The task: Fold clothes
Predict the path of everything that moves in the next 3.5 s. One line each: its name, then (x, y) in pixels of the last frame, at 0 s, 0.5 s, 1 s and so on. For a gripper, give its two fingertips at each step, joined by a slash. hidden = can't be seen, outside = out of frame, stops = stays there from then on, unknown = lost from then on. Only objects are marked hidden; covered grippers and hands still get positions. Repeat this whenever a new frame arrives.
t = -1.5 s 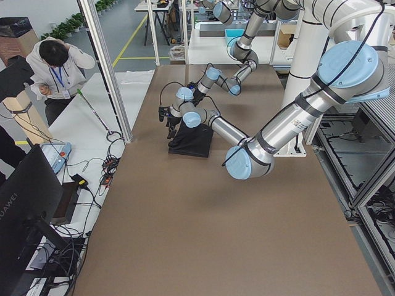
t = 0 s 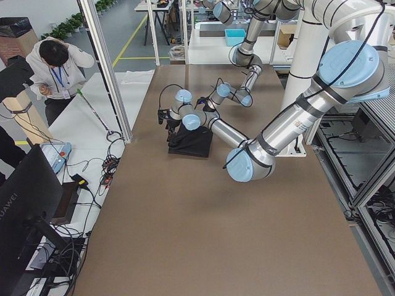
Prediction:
left gripper: (169, 142)/(170, 141) (168, 143)/(170, 142) (168, 144)/(170, 143) (165, 146)/(167, 144) (159, 162)/(161, 160) (149, 200)/(151, 199) (149, 248)/(151, 246) (149, 280)/(151, 277)
right gripper: (201, 118)/(203, 117) (192, 117)/(194, 116) (183, 115)/(185, 113) (179, 107)/(181, 106) (178, 97)/(179, 96) (181, 82)/(183, 81) (188, 63)/(189, 62) (192, 50)/(194, 49)

